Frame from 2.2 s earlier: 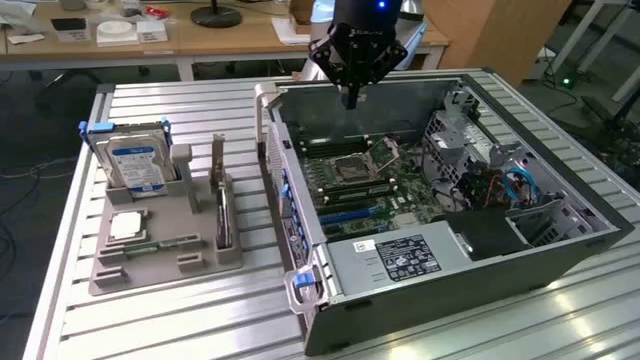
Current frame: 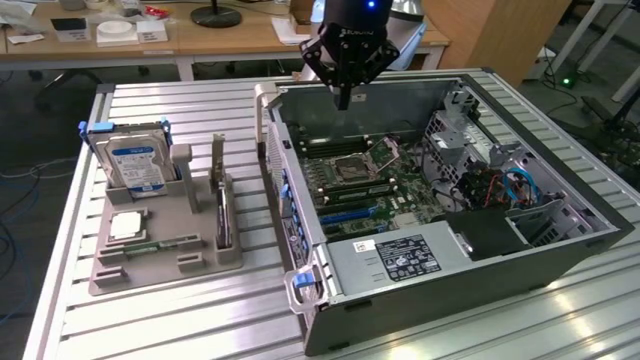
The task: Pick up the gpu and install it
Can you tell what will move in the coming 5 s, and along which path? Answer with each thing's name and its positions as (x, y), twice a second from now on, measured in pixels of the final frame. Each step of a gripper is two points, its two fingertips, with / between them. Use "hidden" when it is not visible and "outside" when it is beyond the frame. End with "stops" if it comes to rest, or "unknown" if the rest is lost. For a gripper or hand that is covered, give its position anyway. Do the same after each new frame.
gripper: (341, 106)/(339, 107) (334, 107)/(333, 107) (325, 108)/(324, 108) (313, 109)/(312, 109) (299, 110)/(298, 110) (284, 111)/(283, 111) (267, 113)/(266, 113) (251, 115)/(249, 115) (233, 117)/(232, 117) (217, 119)/(215, 119) (208, 120)/(206, 120)

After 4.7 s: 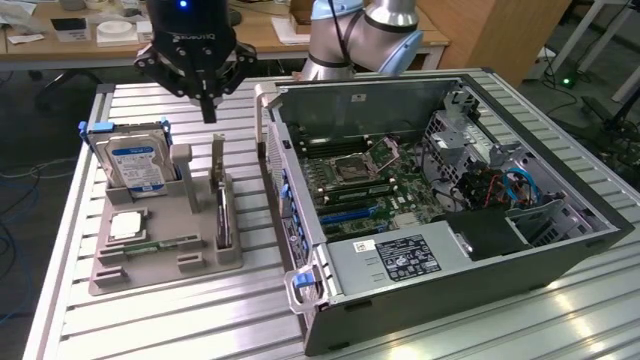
gripper: (211, 119)/(210, 119) (208, 120)/(206, 120) (208, 120)/(206, 120) (208, 120)/(206, 120) (210, 120)/(203, 120) (219, 119)/(193, 120) (226, 117)/(186, 119) (228, 119)/(182, 123) (228, 126)/(184, 130) (229, 131)/(185, 135) (230, 136)/(187, 140)

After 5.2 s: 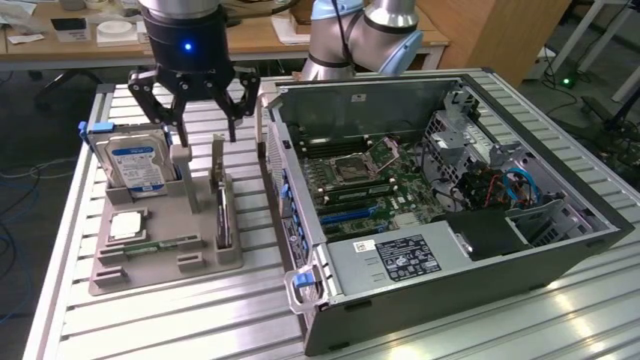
gripper: (230, 139)/(187, 142) (231, 146)/(188, 150) (232, 153)/(190, 157) (233, 158)/(191, 162) (235, 167)/(194, 172) (238, 171)/(198, 176) (239, 178)/(199, 183) (240, 184)/(200, 189) (240, 188)/(201, 193) (241, 192)/(202, 197) (241, 195)/(203, 199)

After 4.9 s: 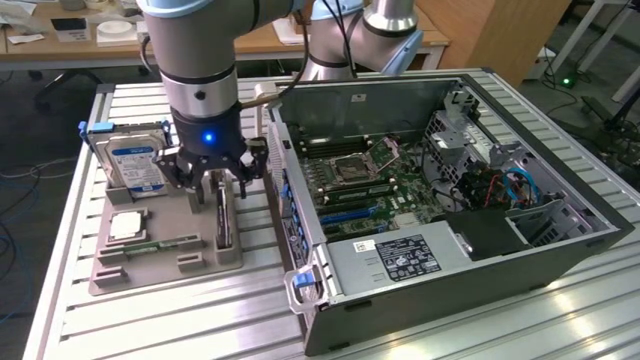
gripper: (241, 194)/(203, 199) (241, 197)/(204, 201) (241, 198)/(204, 202) (242, 202)/(205, 205) (242, 206)/(206, 208) (242, 209)/(207, 212) (242, 210)/(207, 212) (240, 211)/(209, 212) (235, 212)/(212, 213) stops

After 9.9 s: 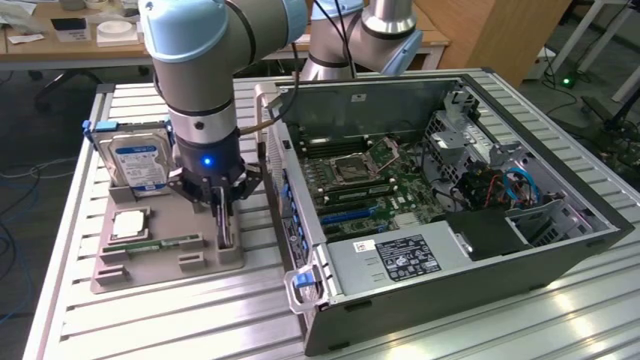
graphics card: (222, 199) (220, 193) (219, 187) (217, 182) (216, 178) (216, 178) (216, 178) (216, 177) (216, 174) (213, 164) (214, 160)
gripper: (229, 212)/(217, 213) (228, 206)/(216, 206) (227, 199)/(214, 199) (226, 194)/(214, 195) (226, 190)/(213, 190) (226, 190)/(213, 190) (226, 190)/(213, 190) (226, 190)/(213, 190) (225, 187)/(212, 187) (224, 177)/(211, 177) (223, 171)/(209, 172)

